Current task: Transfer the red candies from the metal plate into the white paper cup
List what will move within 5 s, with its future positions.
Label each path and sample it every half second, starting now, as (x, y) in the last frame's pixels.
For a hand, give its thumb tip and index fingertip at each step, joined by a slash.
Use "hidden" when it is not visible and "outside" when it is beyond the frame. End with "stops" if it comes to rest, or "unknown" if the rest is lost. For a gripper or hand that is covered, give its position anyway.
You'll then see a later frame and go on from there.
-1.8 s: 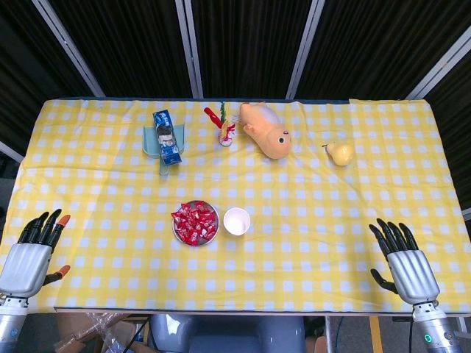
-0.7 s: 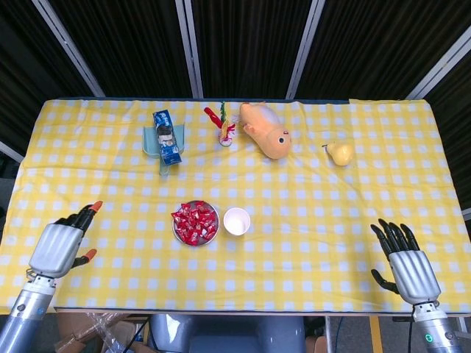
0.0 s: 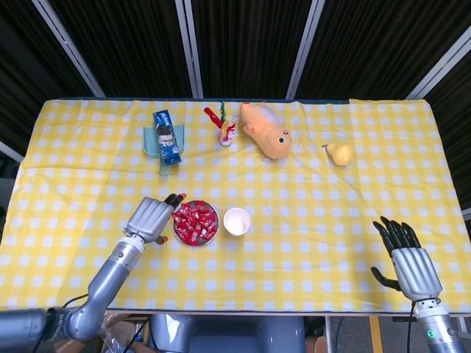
red wrapped candy: (183, 231) hidden hidden hidden (149, 237) stops
red wrapped candy: (192, 220) hidden hidden hidden (199, 212) (219, 211) (238, 209) (242, 213) (237, 222) (233, 229) (233, 229)
left hand: (166, 239)/(185, 196) (192, 243)/(209, 211) (190, 240)/(201, 214) (191, 230)/(198, 215) (195, 217)/(199, 209) (218, 212)/(222, 204) (238, 211)/(242, 202) (241, 216)/(245, 207) (240, 221)/(244, 209) (238, 223)/(244, 205) (220, 224)/(229, 199)

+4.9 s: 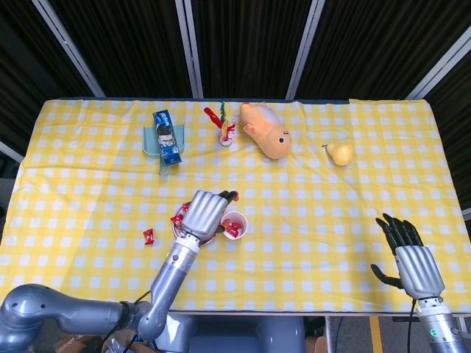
red wrapped candy: (149, 237) hidden hidden (151, 236) (151, 235) (160, 226) (207, 220) (238, 224) stops
left hand: (228, 221)/(237, 197) (167, 239)/(175, 213) (155, 241)/(162, 220) (149, 241)/(155, 226) (151, 236)/(156, 227) (161, 227)/(165, 215) (208, 221)/(212, 208) (239, 225)/(244, 214) (237, 230)/(244, 215) (218, 226)/(227, 203) (199, 230)/(209, 202)

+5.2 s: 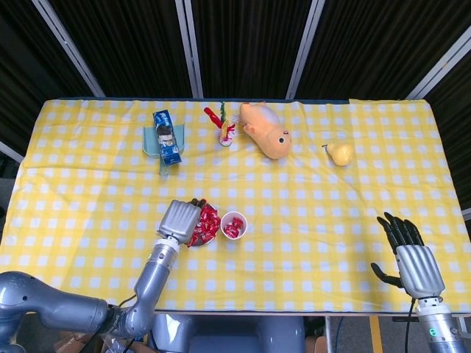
red wrapped candy: (197, 229) hidden hidden hidden hidden hidden hidden (229, 227) stops
left hand: (194, 233)/(204, 204) (194, 233)/(203, 212) (194, 232)/(202, 218) (196, 226)/(203, 212) (213, 219)/(219, 206) (235, 222)/(241, 211) (241, 230)/(250, 211) (221, 228)/(231, 201) (202, 230)/(212, 200) (198, 235)/(207, 203) (205, 231)/(213, 214)

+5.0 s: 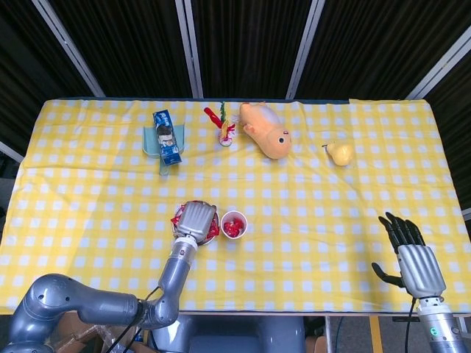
left hand: (205, 231)/(213, 214) (200, 225)/(206, 213) (200, 215)/(205, 204) (227, 215)/(233, 204) (235, 218)/(241, 207) (231, 224)/(240, 200) (214, 233)/(225, 202) (191, 246)/(202, 215) (188, 251)/(199, 222) (192, 240)/(199, 227) (194, 234)/(201, 224)

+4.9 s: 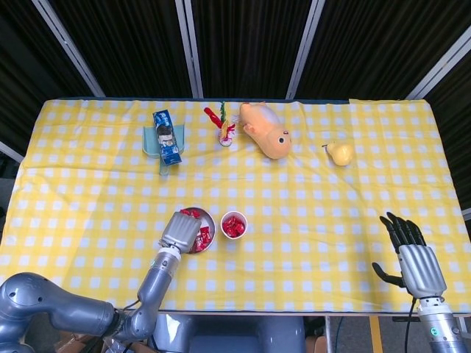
left hand: (191, 236)/(198, 226) (206, 224)/(211, 215) (240, 220)/(245, 210) (247, 233)/(258, 211) (234, 226)/(243, 204) (202, 223)/(209, 200) (192, 229)/(199, 210) (195, 237)/(204, 218) (199, 242)/(208, 224) (198, 243)/(206, 227) (194, 242)/(202, 228)

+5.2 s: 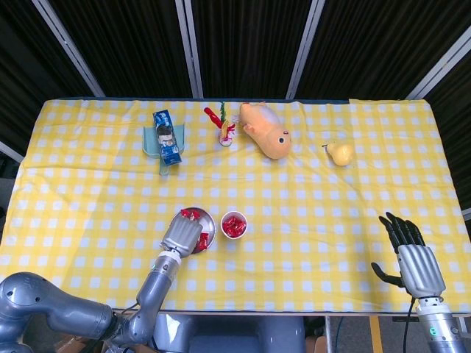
red wrapped candy: hidden hidden (208, 223) (236, 221) hidden (233, 221) stops
left hand: (193, 241)/(200, 229) (191, 238)/(199, 228) (208, 221)/(214, 210) (237, 218)/(243, 208) (235, 226)/(242, 209) (216, 230)/(227, 203) (188, 241)/(199, 217) (192, 245)/(203, 223) (201, 245)/(211, 227) (203, 240)/(210, 226) (222, 223)/(229, 210)

